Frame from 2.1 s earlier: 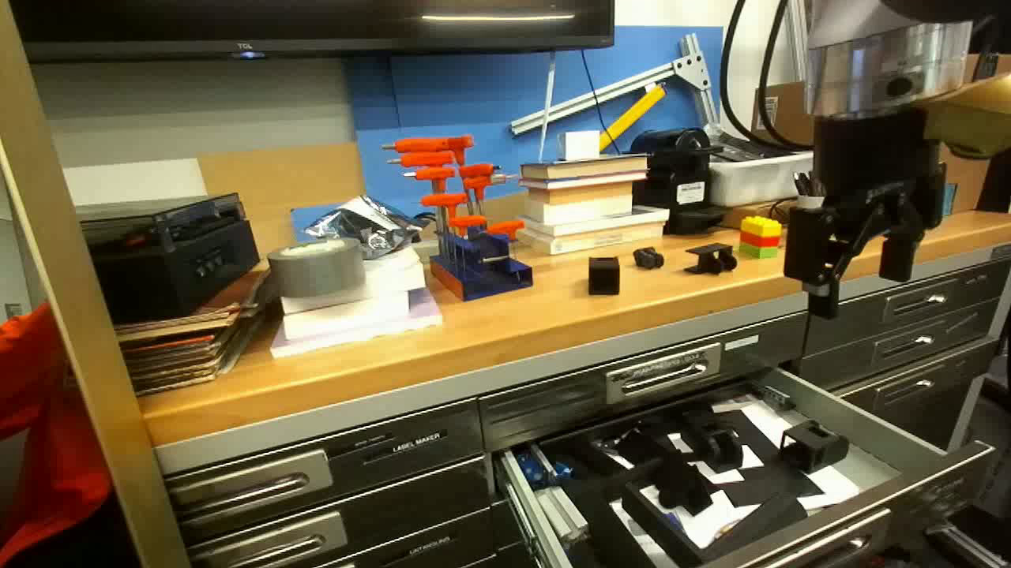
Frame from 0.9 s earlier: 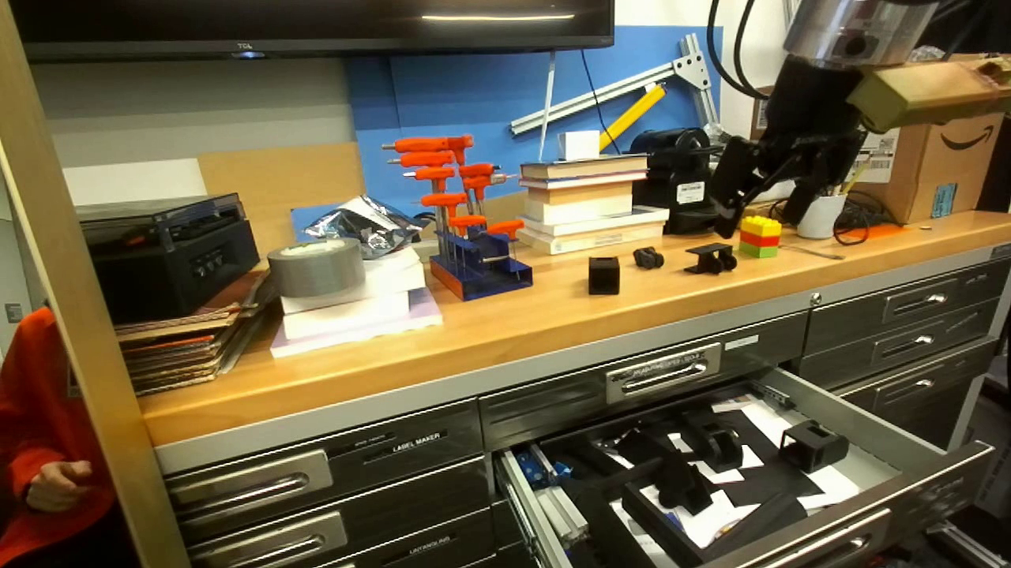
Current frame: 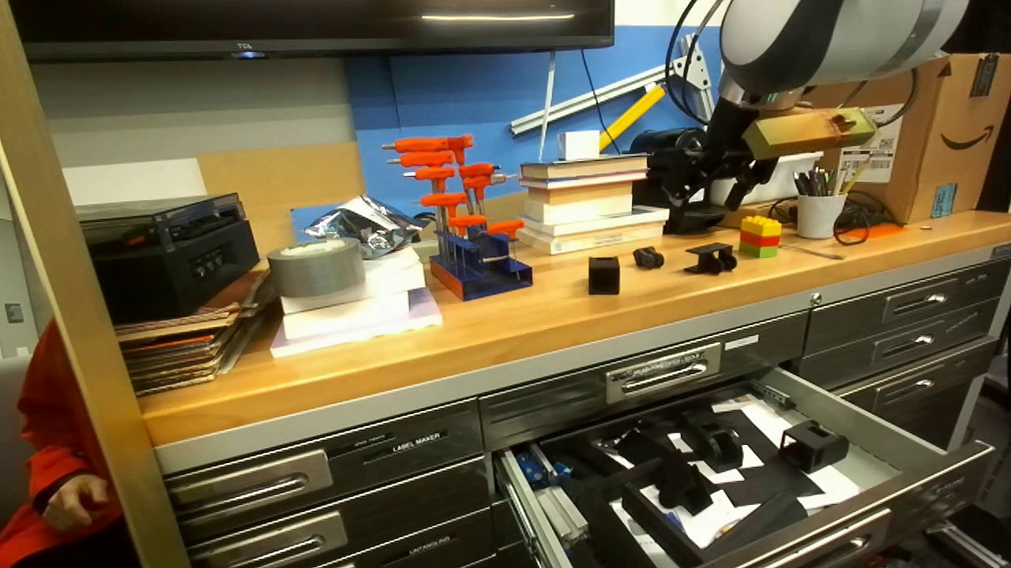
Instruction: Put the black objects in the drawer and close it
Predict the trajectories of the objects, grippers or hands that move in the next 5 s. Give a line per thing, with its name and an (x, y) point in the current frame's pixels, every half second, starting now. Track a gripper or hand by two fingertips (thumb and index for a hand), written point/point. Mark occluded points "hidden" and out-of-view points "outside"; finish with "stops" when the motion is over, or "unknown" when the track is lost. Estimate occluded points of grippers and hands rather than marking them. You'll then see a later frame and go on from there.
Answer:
gripper: (728, 208)/(678, 217) (746, 220)/(697, 229) (743, 243)/(696, 253) (745, 241)/(697, 251) (753, 248)/(700, 254) (738, 246)/(685, 247) (741, 243)/(689, 247) (745, 248)/(694, 256) (741, 256)/(691, 264) (738, 261)/(689, 269) (730, 266)/(697, 272)

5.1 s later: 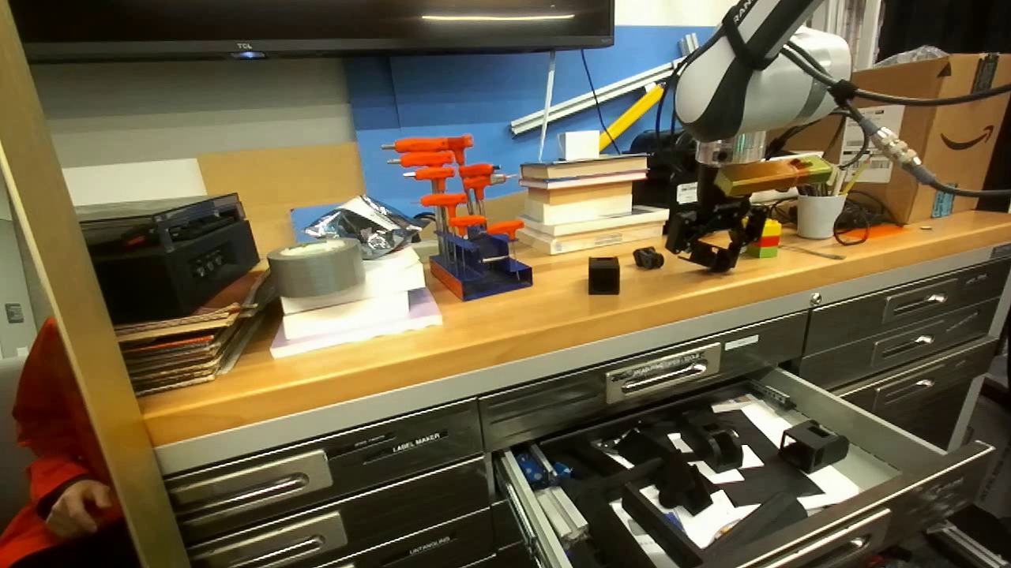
black plastic bracket: (712, 257) (756, 275) (804, 295) (805, 348) (799, 405) (793, 453) (786, 459) (780, 466) stops
human hand: (109, 505)/(93, 532) (107, 502)/(96, 525) (105, 499)/(98, 518) (105, 502)/(98, 520) (105, 505)/(98, 523) (106, 507)/(99, 524) (109, 502)/(103, 519) (112, 497)/(108, 513) (111, 495)/(107, 512) (105, 499)/(96, 517) (100, 503)/(88, 523)
gripper: (731, 266)/(699, 272) (771, 267)/(735, 274) (837, 300)/(793, 310) (860, 369)/(812, 380) (841, 430)/(793, 440) (825, 467)/(777, 474) (824, 455)/(754, 460) (806, 407)/(737, 405) (787, 329)/(719, 327) (729, 269)/(661, 269) (674, 235)/(607, 230)

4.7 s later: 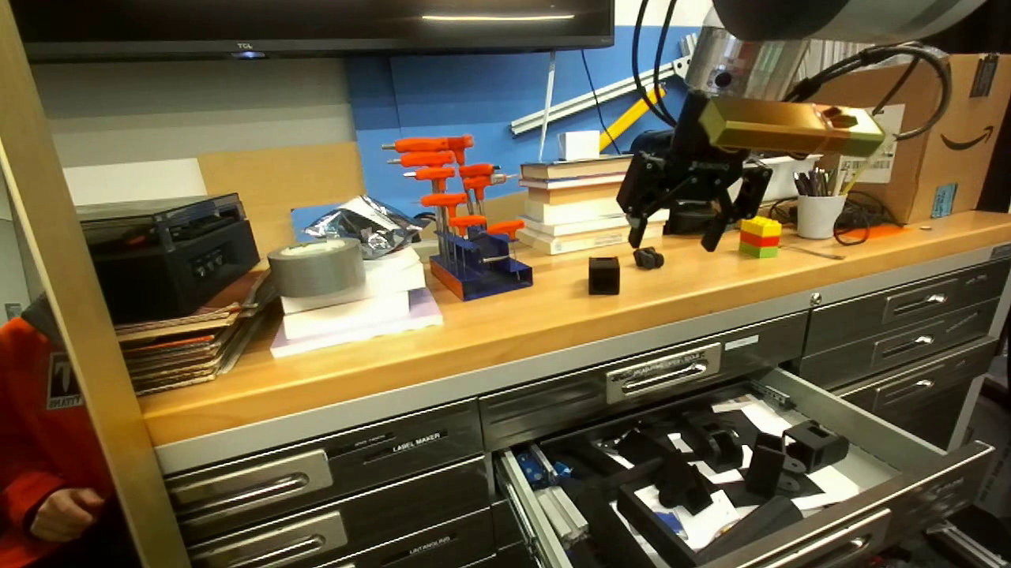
black cube: (603, 276) (603, 276) (603, 276) (604, 276) (608, 276) (611, 276) (611, 276) (612, 276) (629, 275) (683, 278) (750, 308)
human hand: (103, 500)/(92, 519) (98, 505)/(85, 526) (94, 509)/(79, 533) (90, 513)/(75, 538) (91, 512)/(76, 536) (92, 512)/(78, 535) (94, 514)/(79, 537) (96, 515)/(80, 538) (106, 510)/(96, 532) (115, 500)/(113, 519) (115, 492)/(117, 509)
gripper: (703, 247)/(635, 245) (649, 229)/(583, 221) (628, 243)/(570, 235) (635, 260)/(581, 258) (648, 277)/(593, 282) (654, 279)/(597, 288) (643, 289)/(586, 295) (633, 291)/(593, 294) (635, 288)/(602, 291) (704, 287)/(667, 289) (781, 322)/(738, 324)

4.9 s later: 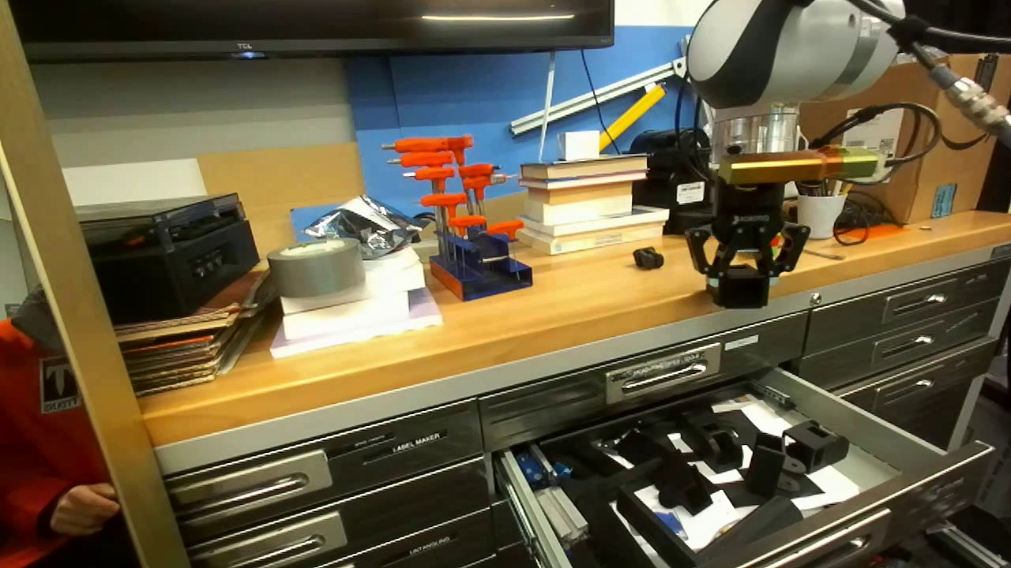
black plastic bracket: (776, 470) (776, 470) (776, 470) (776, 470) (776, 470) (783, 472) (802, 478) stops
black cube: (741, 287) (776, 365) (797, 426) (776, 441) (761, 445) (762, 442) (770, 431) (761, 426) (757, 420) (758, 424) (761, 432)
human hand: (115, 492)/(117, 510) (115, 490)/(118, 508) (116, 490)/(118, 507) (116, 496)/(117, 512) (111, 506)/(108, 525) (109, 512)/(103, 532) (109, 515)/(103, 534) (111, 517)/(105, 536) stops
gripper: (762, 303)/(721, 304) (833, 403)/(783, 408) (813, 439)/(764, 441) (793, 463)/(746, 460) (774, 468)/(730, 465) (777, 461)/(735, 456) (796, 448)/(754, 442) (777, 442)/(738, 435) (769, 431)/(731, 425) (783, 428)/(745, 421) (790, 436)/(748, 430)

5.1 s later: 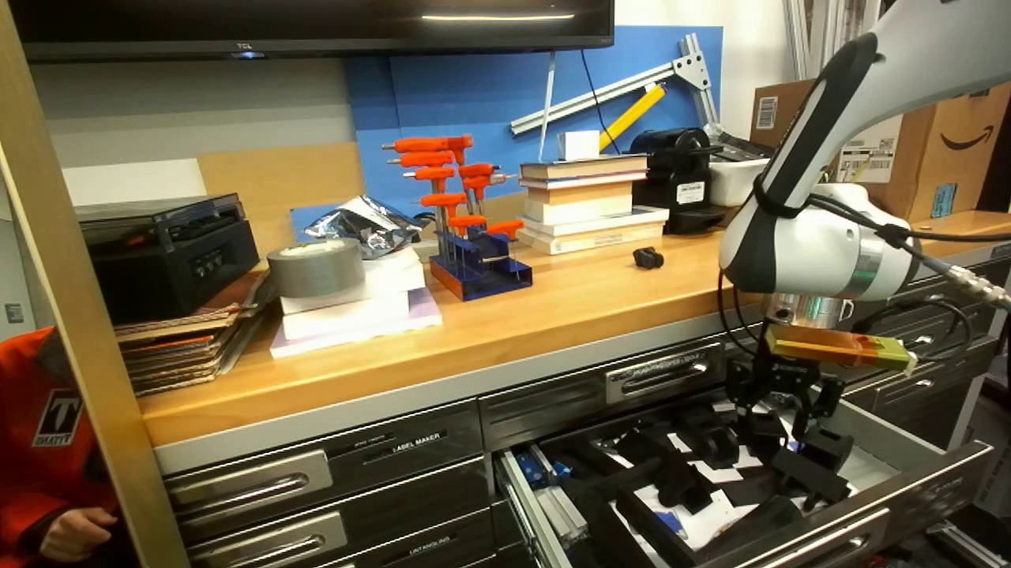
gripper: (795, 437)/(745, 429) (803, 432)/(738, 423) (815, 410)/(748, 402) (815, 340)/(746, 335) (750, 239)/(688, 232) (701, 209)/(643, 200) (707, 204)/(654, 210) (687, 204)/(636, 214) (674, 225)/(625, 237) (673, 236)/(626, 248) (670, 241)/(624, 253)

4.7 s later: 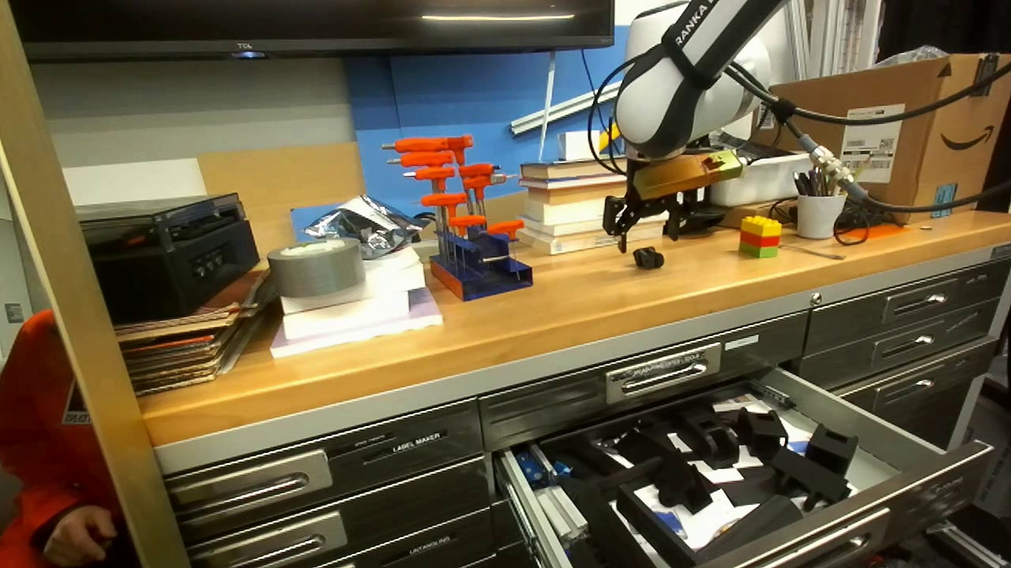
small black clip: (648, 257) (648, 257) (648, 257) (648, 257) (648, 257) (649, 256) (666, 256) (693, 259) (748, 290) (783, 326) (786, 346)
human hand: (114, 532)/(103, 555) (117, 533)/(106, 555) (118, 533)/(107, 555) (118, 533)/(107, 556) (118, 533)/(107, 557) (118, 532)/(108, 555) (119, 525)/(112, 547) (120, 516)/(117, 538) stops
gripper: (672, 237)/(625, 250) (671, 243)/(624, 254) (678, 248)/(632, 260) (681, 249)/(635, 262) (678, 252)/(634, 265) (666, 255)/(638, 263) (668, 255)/(644, 262) (710, 258)/(682, 264) (772, 286)/(737, 288) (804, 331)/(765, 328) (801, 353)/(763, 347)

